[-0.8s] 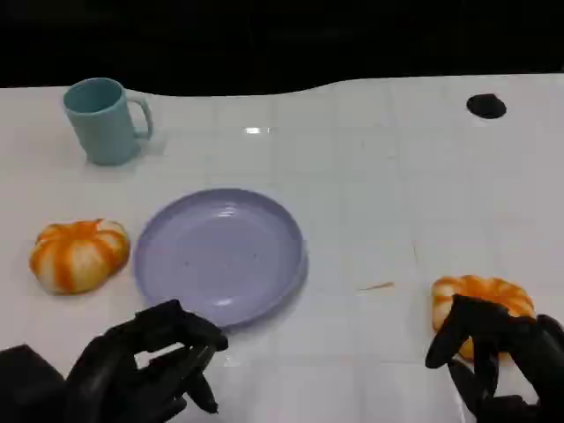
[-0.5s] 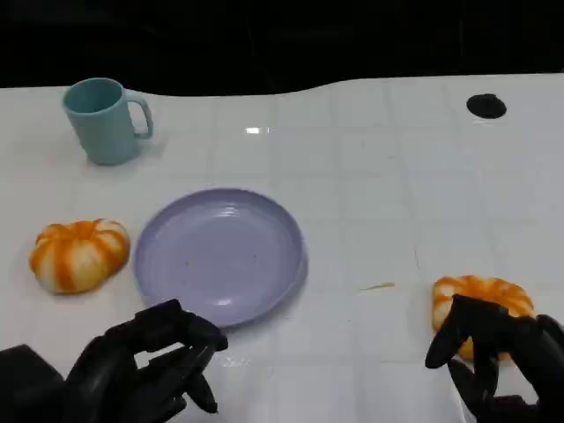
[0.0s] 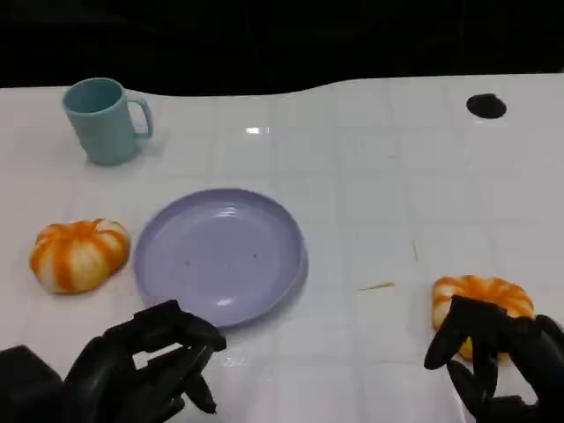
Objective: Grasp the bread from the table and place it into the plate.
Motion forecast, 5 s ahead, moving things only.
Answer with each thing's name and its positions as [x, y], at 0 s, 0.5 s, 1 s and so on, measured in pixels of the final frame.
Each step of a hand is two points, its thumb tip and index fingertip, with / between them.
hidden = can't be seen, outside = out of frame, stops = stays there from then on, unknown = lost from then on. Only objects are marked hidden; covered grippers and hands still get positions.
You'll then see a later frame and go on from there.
orange striped bread roll: [482, 318] [482, 318] [482, 318] [482, 318] [482, 318] [482, 318] [481, 315] [476, 305] [479, 294] [481, 281] [458, 256]
right black robot hand: [450, 364]/[429, 364] [450, 362]/[429, 362] [451, 364]/[419, 335] [484, 385]/[430, 293] [487, 381]/[431, 293] [490, 378]/[432, 293] [489, 369]/[433, 289] [478, 349]/[434, 278] [471, 334]/[442, 274] [469, 323]/[447, 268] [446, 299]/[424, 244]

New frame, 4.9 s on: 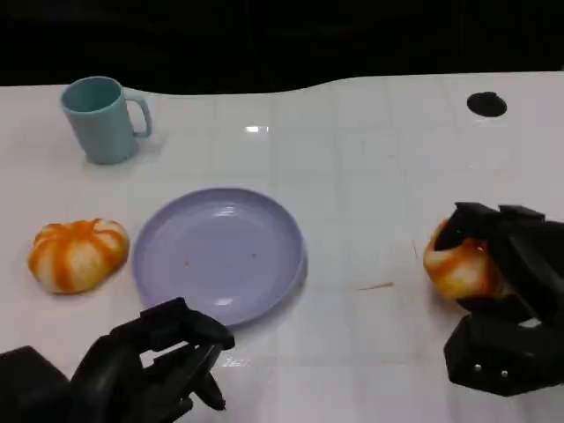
orange striped bread roll: [471, 258] [405, 246] [339, 234] [289, 231] [255, 236] [227, 249] [210, 276] [207, 282] stops
right black robot hand: [459, 301]/[437, 247] [394, 288]/[371, 235] [329, 275]/[306, 224] [283, 267]/[252, 220] [256, 262]/[217, 217] [241, 260]/[201, 208] [237, 265]/[210, 198] [274, 280]/[250, 230] [320, 297]/[297, 272] [375, 322]/[353, 316] [427, 352]/[408, 351]

